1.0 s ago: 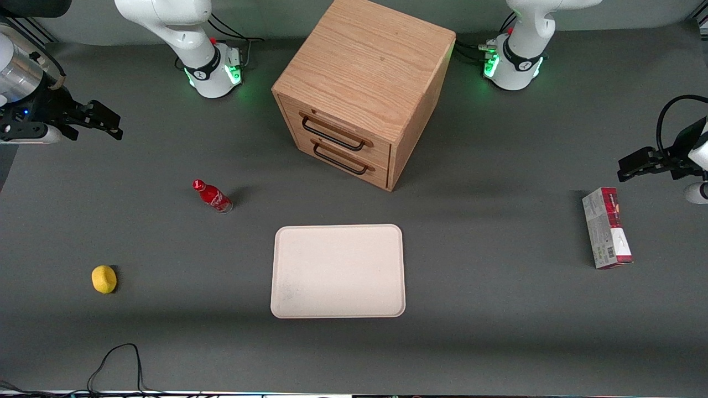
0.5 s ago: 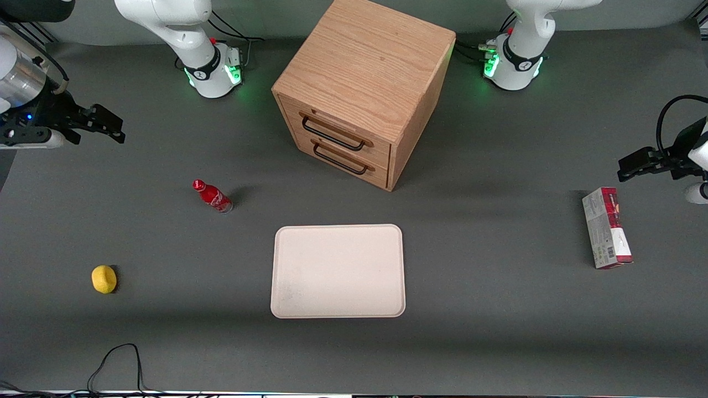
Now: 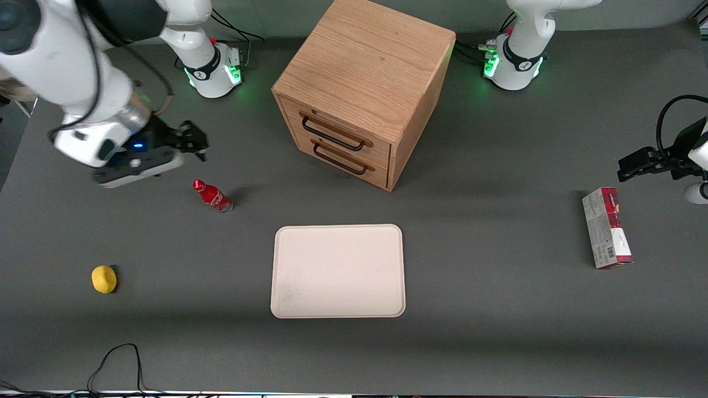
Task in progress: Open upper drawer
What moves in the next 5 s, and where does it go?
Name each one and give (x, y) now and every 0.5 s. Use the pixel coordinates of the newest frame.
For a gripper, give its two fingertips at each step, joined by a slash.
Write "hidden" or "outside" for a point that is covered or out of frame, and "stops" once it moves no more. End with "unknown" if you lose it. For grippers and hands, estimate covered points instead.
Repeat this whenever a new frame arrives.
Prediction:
upper wooden drawer with black handle: (357, 94) (357, 94) (357, 94) (357, 94) (357, 95) (356, 96) (355, 98) (353, 101) (350, 106) (340, 123) (329, 143)
gripper: (158, 172)/(200, 158) (252, 138)/(286, 113) (281, 135)/(304, 101) (299, 159)/(316, 127) (309, 161)/(326, 130) (312, 164)/(329, 134) (315, 168)/(330, 138) (314, 174)/(329, 144) (307, 184)/(323, 153) (298, 204)/(315, 173) (279, 226)/(299, 196)

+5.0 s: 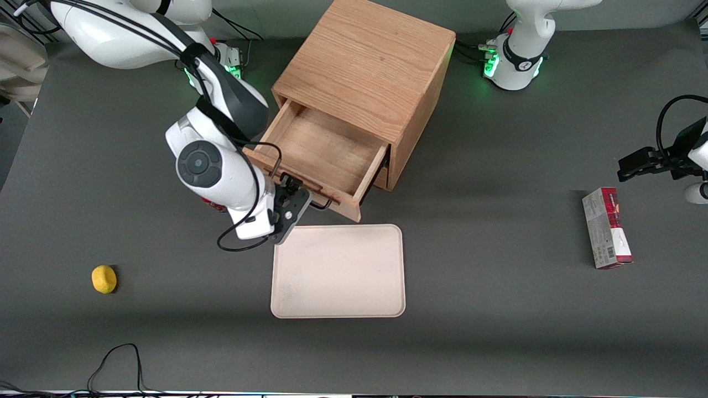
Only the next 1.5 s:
upper wooden drawer with black handle: (327, 145) (320, 157) (312, 170) (308, 178)
gripper: (277, 228)/(297, 198) (247, 252)/(272, 224) (223, 265)/(252, 236) (137, 253)/(173, 231)

